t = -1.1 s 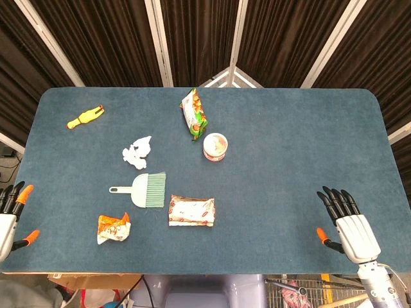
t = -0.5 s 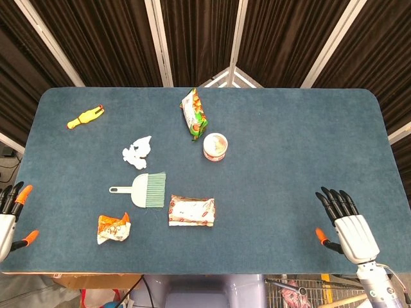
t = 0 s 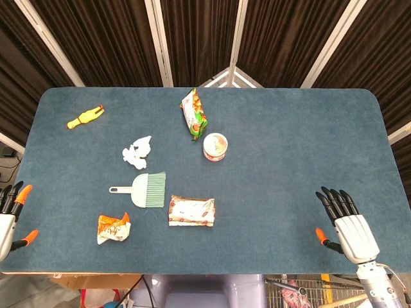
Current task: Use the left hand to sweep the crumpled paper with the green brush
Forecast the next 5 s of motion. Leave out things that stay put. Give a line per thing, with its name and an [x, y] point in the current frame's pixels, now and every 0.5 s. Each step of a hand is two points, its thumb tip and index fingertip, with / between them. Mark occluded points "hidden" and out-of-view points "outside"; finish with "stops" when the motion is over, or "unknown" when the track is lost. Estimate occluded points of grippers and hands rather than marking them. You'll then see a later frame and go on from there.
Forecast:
green hand brush: [141, 190] [141, 190] [141, 190] [141, 190] [141, 190] [141, 190] [141, 190] [141, 190] [140, 188] [141, 176] [147, 151]
left robot hand: [37, 231]/[31, 186] [37, 232]/[32, 186] [39, 231]/[33, 186] [55, 217]/[56, 180] [87, 201]/[90, 178] [110, 197]/[115, 177] [121, 196]/[125, 181] [125, 195]/[128, 184] [125, 191]/[127, 182] [125, 176]/[127, 166] [133, 149]/[135, 139]

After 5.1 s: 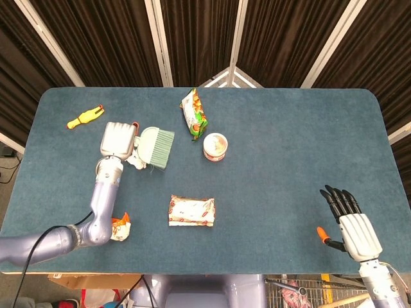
green hand brush: [148, 146] [142, 149] [120, 146] [111, 139] [120, 155] [97, 157] [86, 141] [98, 132] [94, 137] [73, 141] [50, 145]
white crumpled paper: [137, 152] [137, 152] [126, 153] [111, 156] [111, 155] [106, 151] [102, 150] [102, 150] [101, 150] [98, 150] [96, 151]
left robot hand: [134, 143]/[136, 133] [129, 147]/[132, 137] [106, 144]/[108, 135] [96, 137]/[99, 127] [107, 151]/[110, 142] [83, 154]/[86, 145] [69, 139]/[71, 129] [83, 131]/[85, 122] [80, 138]/[81, 129] [57, 144]/[57, 135] [30, 150]/[29, 139]

